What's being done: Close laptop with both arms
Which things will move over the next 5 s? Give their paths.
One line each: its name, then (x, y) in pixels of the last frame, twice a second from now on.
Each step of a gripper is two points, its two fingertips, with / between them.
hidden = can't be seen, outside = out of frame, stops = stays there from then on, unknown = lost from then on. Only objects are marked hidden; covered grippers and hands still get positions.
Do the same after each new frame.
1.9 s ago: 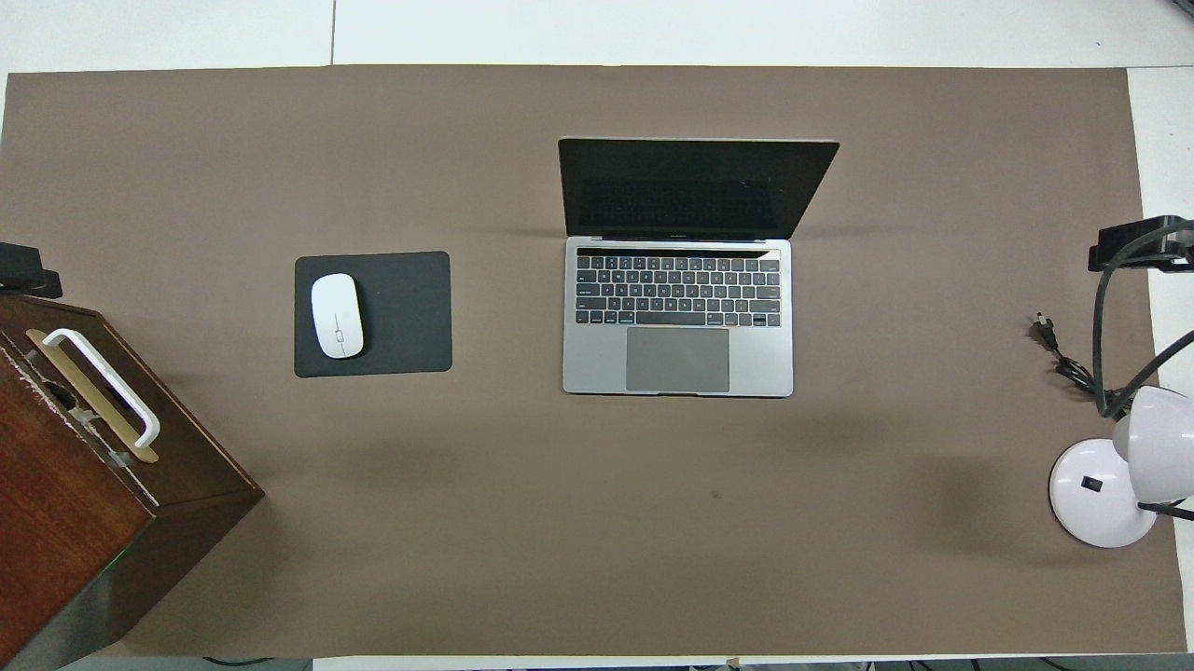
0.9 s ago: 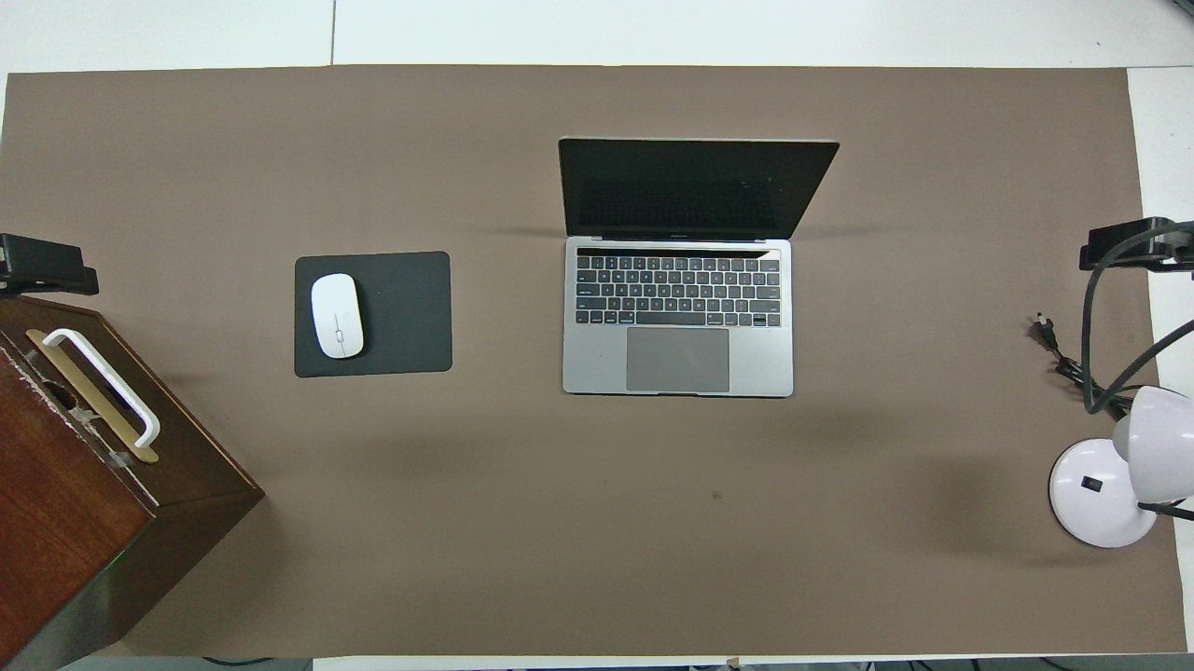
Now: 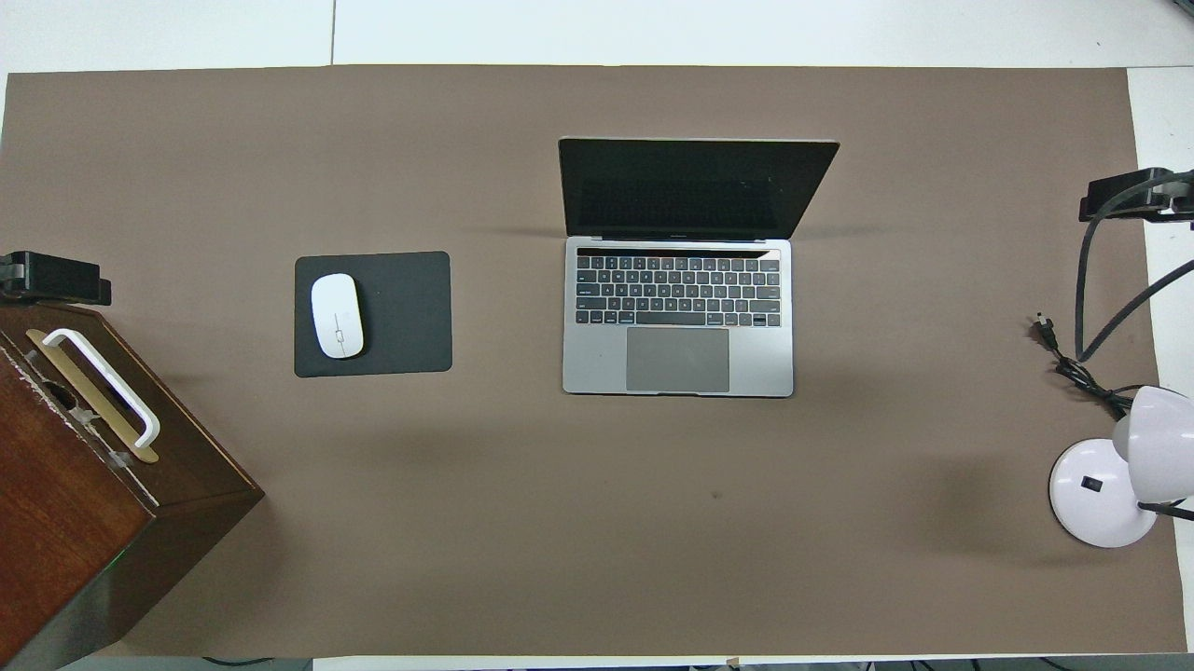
robot's left gripper: (95, 289)/outside (97, 289)/outside (99, 290)/outside (113, 290)/(2, 293) (117, 291)/(7, 294) (123, 289)/(13, 291) (199, 316)/(169, 313) (353, 349)/(352, 349) (472, 404)/(472, 403) (530, 397)/(530, 397) (558, 385)/(557, 385)
robot's right gripper: outside/(1089, 208) (1156, 168)/(1091, 165) (1068, 123)/(1067, 123) (1046, 95)/(1045, 95) (996, 62)/(995, 62) (879, 73)/(878, 73) (831, 95)/(831, 95) (777, 111)/(776, 111) (744, 124)/(743, 124) (718, 132)/(718, 132) (723, 138)/(722, 138)

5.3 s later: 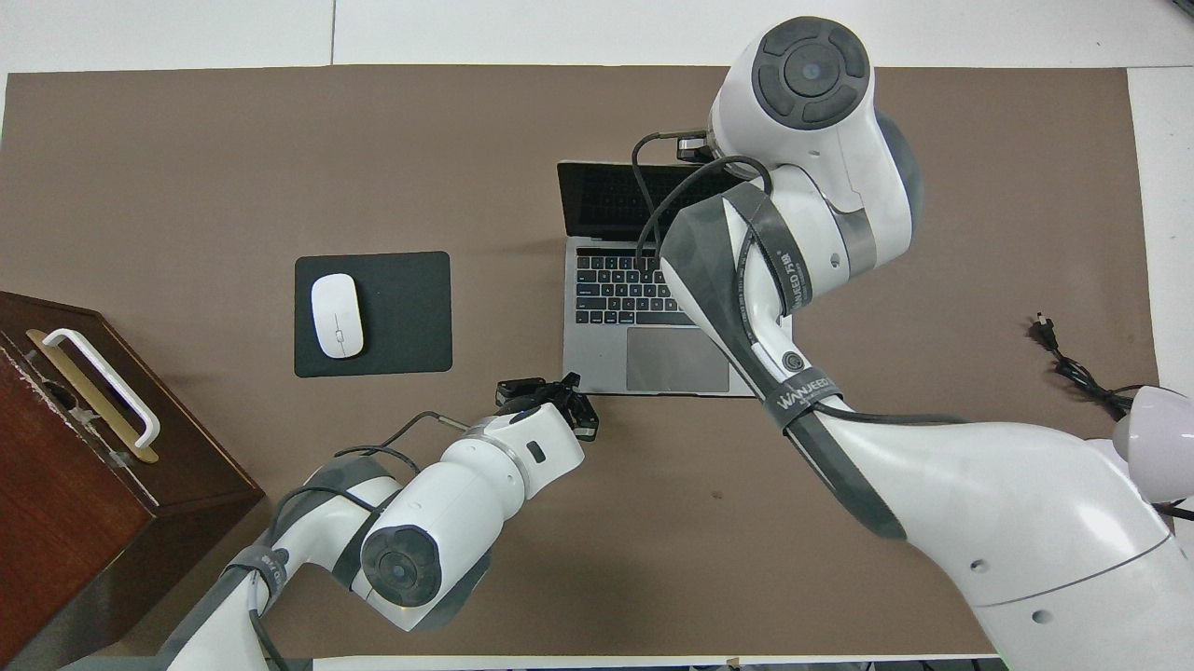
silver laptop: (687, 276) (687, 280) (686, 284) (684, 298) (683, 306) (682, 309) stops
robot's right gripper: (728, 156)/(728, 156) (738, 165)/(737, 165) (744, 179)/(744, 179) (749, 206)/(748, 206) (753, 214)/(752, 214) (757, 222)/(757, 222) (754, 243)/(753, 243) (748, 259)/(747, 259) (740, 268)/(739, 268) (727, 310)/(726, 310) (730, 322)/(730, 322)

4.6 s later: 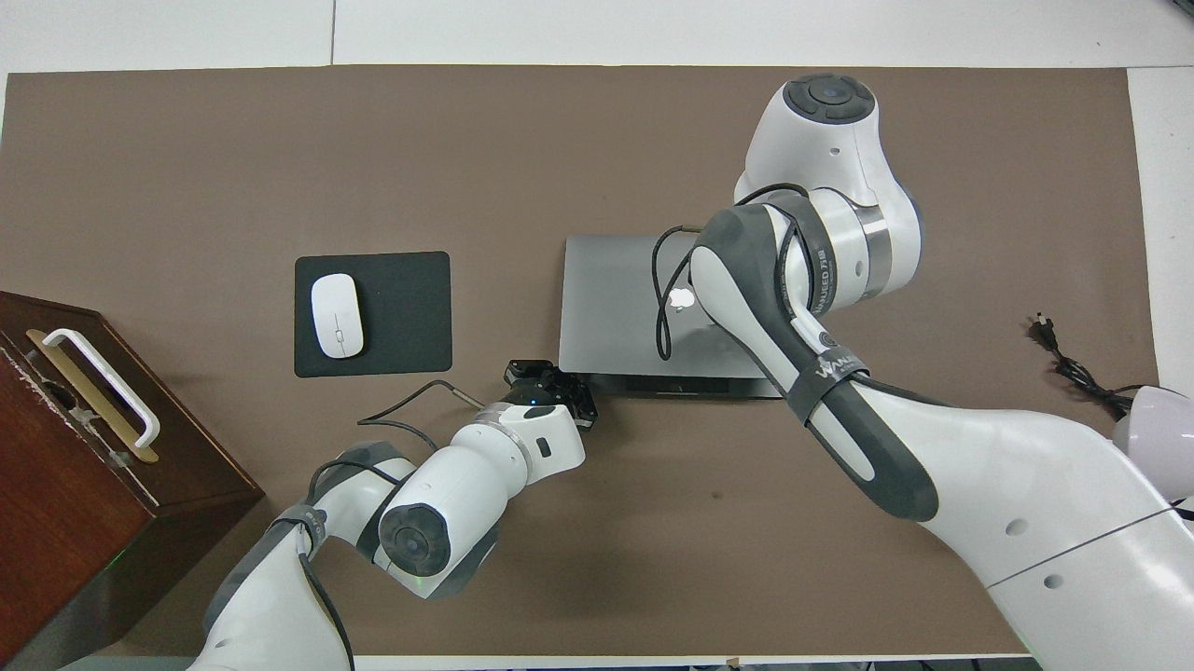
robot's left gripper: (576, 361)/(576, 361) (576, 361)/(576, 361) (576, 361)/(576, 361) (576, 361)/(576, 361) (576, 361)/(575, 361) (567, 355)/(566, 355) (524, 360)/(524, 360) (476, 359)/(468, 357) (411, 326)/(339, 314) (226, 290)/(135, 299) (150, 308)/(46, 324)
robot's right gripper: (728, 314)/(727, 314) (730, 323)/(729, 323) (730, 323)/(729, 323) (781, 277)/(780, 277) (897, 184)/(868, 181) (1061, 170)/(963, 168) outside/(1075, 200) (1182, 249)/(1066, 241) (1166, 291)/(1054, 283) (1153, 297)/(1042, 291) (1166, 283)/(1052, 284)

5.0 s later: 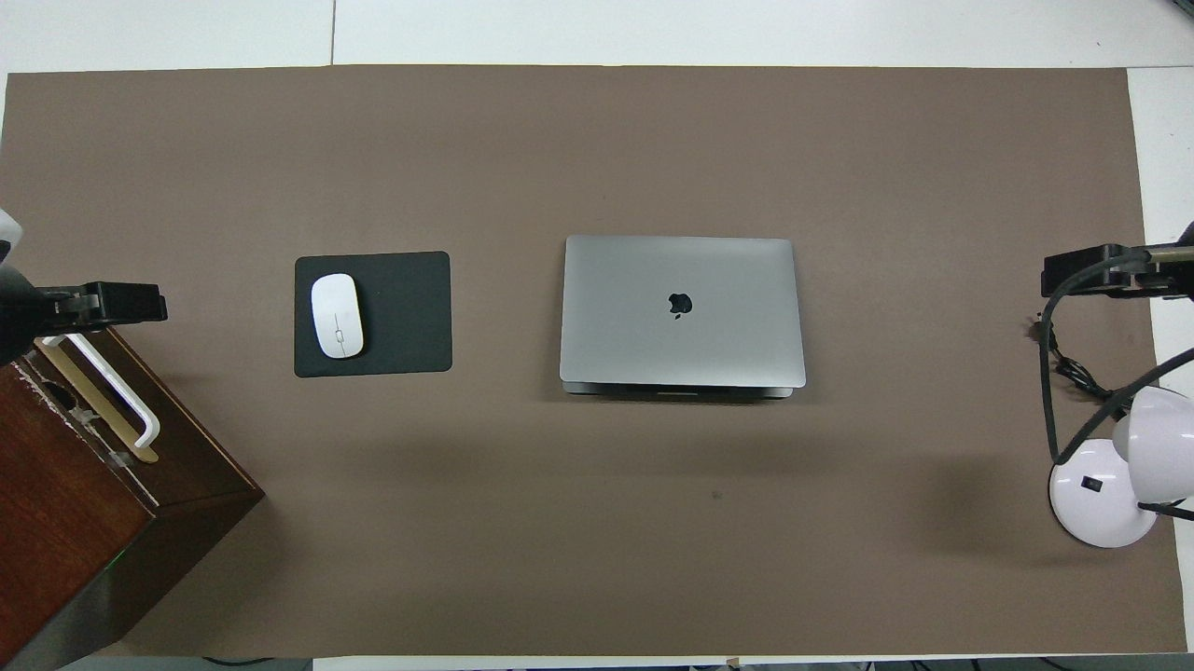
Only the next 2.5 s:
robot's left gripper: (152, 305)/(49, 320) (136, 353)/(28, 371) (127, 356)/(18, 366) (120, 339)/(11, 343) stops
robot's right gripper: (1164, 285)/(1050, 283) (1181, 253)/(1064, 269) (1176, 256)/(1060, 265) (1160, 294)/(1047, 293) (1159, 308)/(1046, 306) (1148, 311)/(1038, 308)

